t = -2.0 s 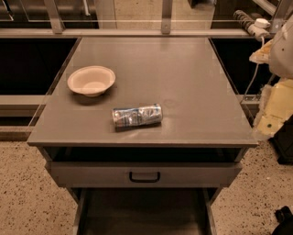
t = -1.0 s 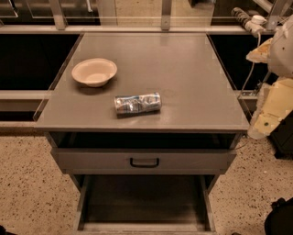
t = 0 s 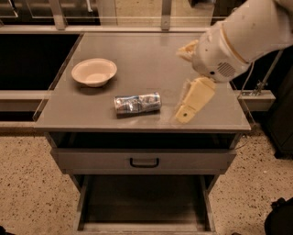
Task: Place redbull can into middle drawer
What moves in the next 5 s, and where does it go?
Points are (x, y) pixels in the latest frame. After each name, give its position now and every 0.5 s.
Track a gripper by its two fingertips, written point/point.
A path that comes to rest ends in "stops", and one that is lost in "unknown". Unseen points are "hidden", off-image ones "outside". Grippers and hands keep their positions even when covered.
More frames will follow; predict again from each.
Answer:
silver and blue Red Bull can: (138, 103) (138, 103) (138, 103) (138, 103) (138, 103) (138, 103) (138, 103) (138, 103) (137, 106) (136, 110) (137, 110)
robot gripper with yellow fingers: (175, 122)/(177, 54) (168, 120)/(172, 54) (162, 118)/(167, 55) (152, 119)/(158, 62) (143, 120)/(149, 68) (142, 124)/(148, 73) (140, 127)/(147, 78) (138, 126)/(144, 84) (135, 119)/(140, 92) (135, 114)/(138, 98) (136, 115)/(139, 99)

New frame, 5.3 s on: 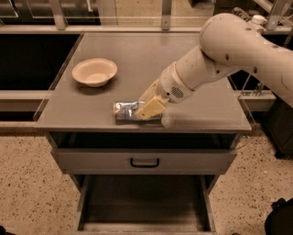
silver and blue Red Bull can: (138, 111) (138, 114) (141, 121) (121, 135) (129, 161) (143, 181) (145, 183) (151, 193) (152, 202) (151, 209) (153, 214)
robot gripper with yellow fingers: (137, 115)/(139, 100) (137, 118)/(140, 103) (140, 125)/(144, 109) (119, 141)/(127, 119) (127, 169)/(137, 146) (140, 190)/(151, 168) (142, 190)/(153, 171) (150, 198)/(159, 183) (151, 206)/(159, 193) (150, 212)/(158, 200) (151, 215)/(158, 205)

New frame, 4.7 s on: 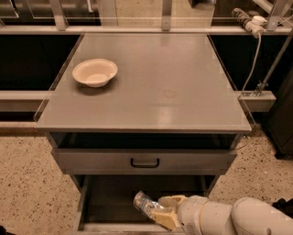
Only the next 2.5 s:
silver and blue Red Bull can: (152, 209) (153, 215) (150, 218) (147, 221) (149, 220) (151, 219)
robot gripper with yellow fingers: (151, 213)/(158, 201) (151, 215)/(158, 206) (148, 217)/(155, 209) (145, 219)/(152, 212) (144, 219)/(155, 210) (144, 219)/(158, 209)

